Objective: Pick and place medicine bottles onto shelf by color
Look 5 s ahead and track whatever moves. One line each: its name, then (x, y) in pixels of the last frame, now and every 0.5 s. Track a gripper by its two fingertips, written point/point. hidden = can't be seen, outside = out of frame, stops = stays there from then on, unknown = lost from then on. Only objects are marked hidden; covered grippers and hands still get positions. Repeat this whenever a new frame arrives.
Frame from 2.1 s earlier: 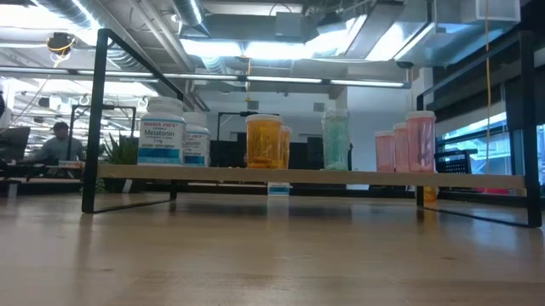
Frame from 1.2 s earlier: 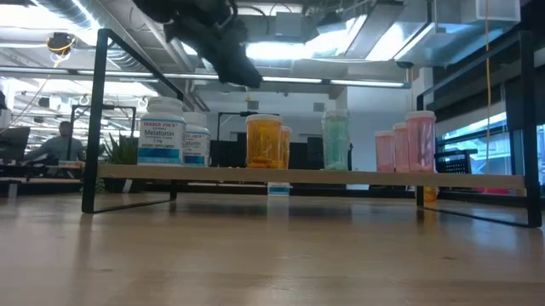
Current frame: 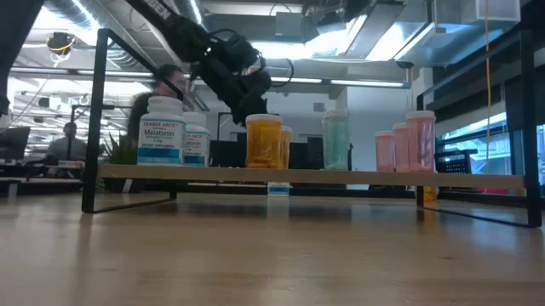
robot's left gripper: (273, 133)/(277, 131) (273, 149)/(277, 149) (268, 148)/(273, 149) (273, 161)/(277, 162) (275, 163)/(279, 164) (278, 163)/(282, 164) (280, 162)/(283, 164) (278, 162)/(281, 164) (277, 147)/(276, 151) (285, 143)/(283, 148) (284, 143)/(283, 148)
robot's right gripper: (344, 13)/(345, 16) (337, 18)/(338, 22) (337, 18)/(338, 22) (337, 18)/(338, 22) (337, 18)/(338, 22) (337, 18)/(338, 22) (337, 18)/(338, 22) (337, 18)/(338, 22) (337, 16)/(337, 21) stops

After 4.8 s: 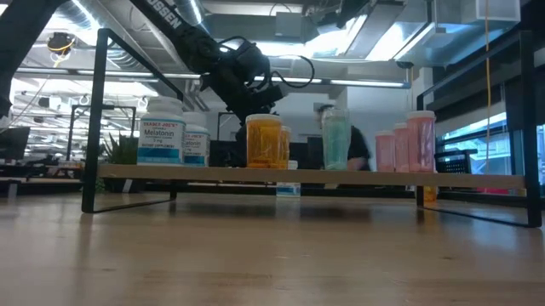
robot's left gripper: (284, 143)/(283, 148) (284, 144)/(283, 148) (283, 118)/(281, 120) (285, 113)/(282, 114) (286, 112)/(280, 116) (292, 131)/(286, 136) (289, 149)/(282, 155) (292, 152)/(286, 158) (293, 158)/(286, 165) (292, 164)/(284, 170) (291, 165)/(286, 169)
robot's right gripper: (338, 15)/(336, 21) (331, 12)/(330, 18) (331, 12)/(330, 18) (331, 12)/(330, 18) (331, 12)/(330, 18) (330, 12)/(329, 17) (329, 11)/(328, 17) stops

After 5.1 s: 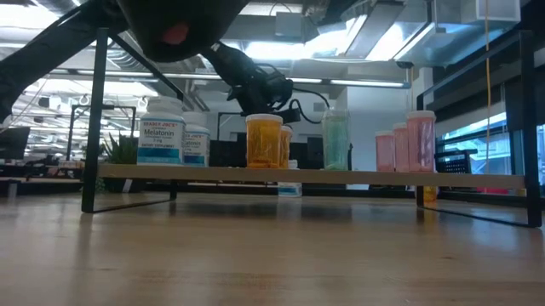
white melatonin bottle: (290, 178) (290, 178) (290, 178) hidden (252, 99) (224, 53) (203, 13) (187, 16) (171, 19) (169, 52) (184, 72)
robot's left gripper: (291, 164)/(286, 169) (291, 165)/(286, 170) (290, 165)/(286, 169) (276, 141)/(273, 143) (251, 88)/(251, 88) (224, 44)/(223, 40) outside outside outside (174, 40)/(167, 33) (189, 60)/(182, 51)
robot's right gripper: (325, 9)/(325, 15) (325, 9)/(325, 15) (325, 9)/(325, 15) (325, 9)/(325, 15) (323, 8)/(323, 14) outside outside outside outside outside outside

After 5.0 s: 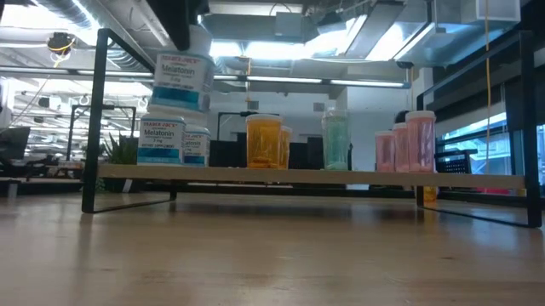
white melatonin bottle: (184, 72) (171, 71) (170, 69) (174, 59) (136, 42) (51, 26) hidden hidden (1, 141) (1, 147) (1, 153)
robot's left gripper: (189, 60)/(182, 51) (180, 52)/(173, 40) (174, 50)/(167, 35) (183, 58)/(177, 41) (156, 18)/outside outside outside outside outside outside outside

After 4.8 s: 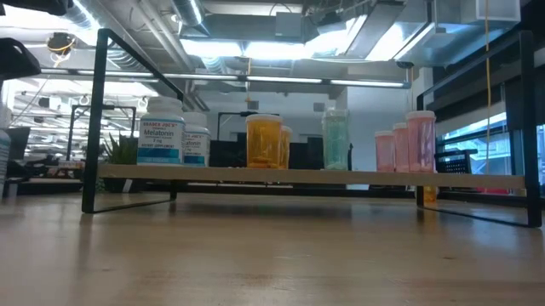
robot's left gripper: outside outside (11, 68)/outside (23, 19)/outside outside outside outside outside outside outside outside
robot's right gripper: outside outside outside outside outside outside outside outside outside outside outside/(28, 92)

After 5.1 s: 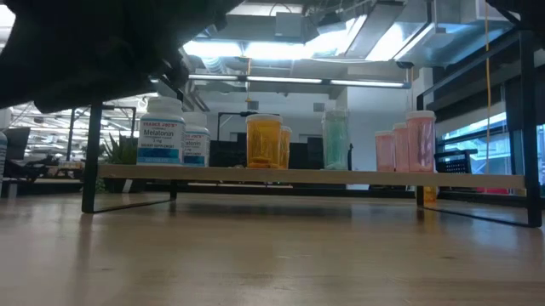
robot's left gripper: outside outside (0, 185)/outside outside outside outside outside outside outside outside outside
robot's right gripper: outside/(31, 95) outside/(42, 111) outside/(47, 118) outside/(47, 118) outside/(17, 124) outside/(14, 127) outside/(10, 126) outside outside outside outside

